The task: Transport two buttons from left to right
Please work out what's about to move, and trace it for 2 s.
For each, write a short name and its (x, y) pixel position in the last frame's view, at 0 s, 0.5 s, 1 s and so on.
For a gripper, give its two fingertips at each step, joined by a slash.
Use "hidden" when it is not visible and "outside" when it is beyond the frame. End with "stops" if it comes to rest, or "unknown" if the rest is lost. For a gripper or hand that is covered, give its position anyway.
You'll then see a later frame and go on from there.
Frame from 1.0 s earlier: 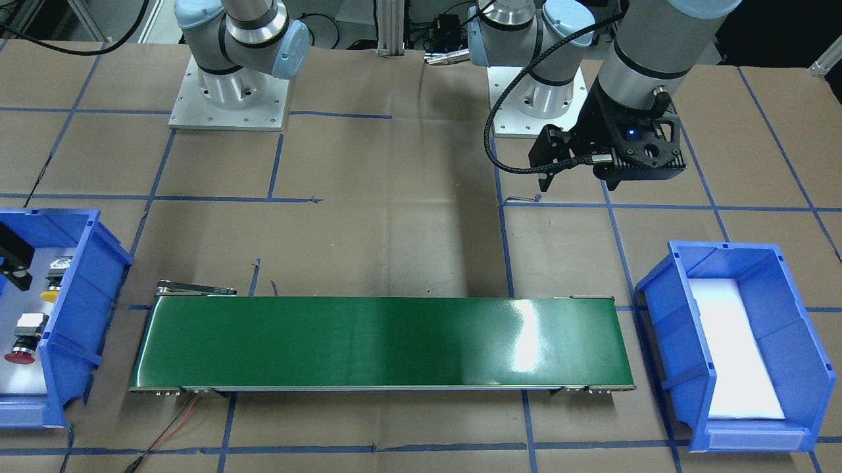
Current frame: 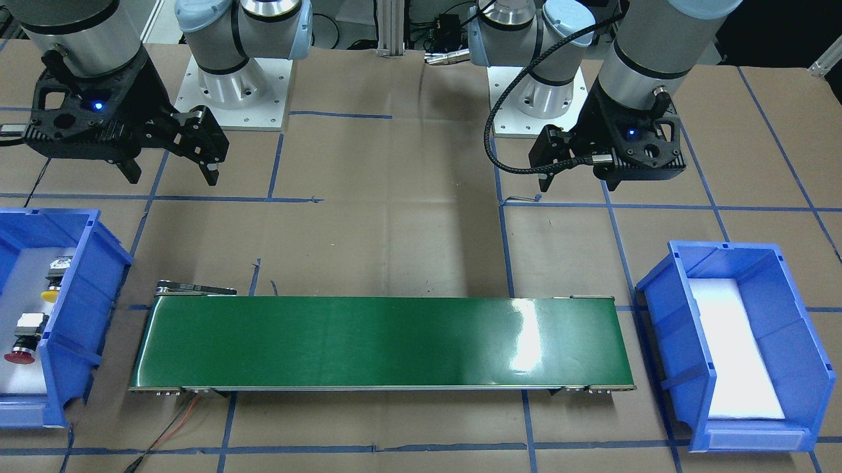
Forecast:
robot's right gripper: (211, 183)/(139, 181) (229, 169)/(161, 166) stops

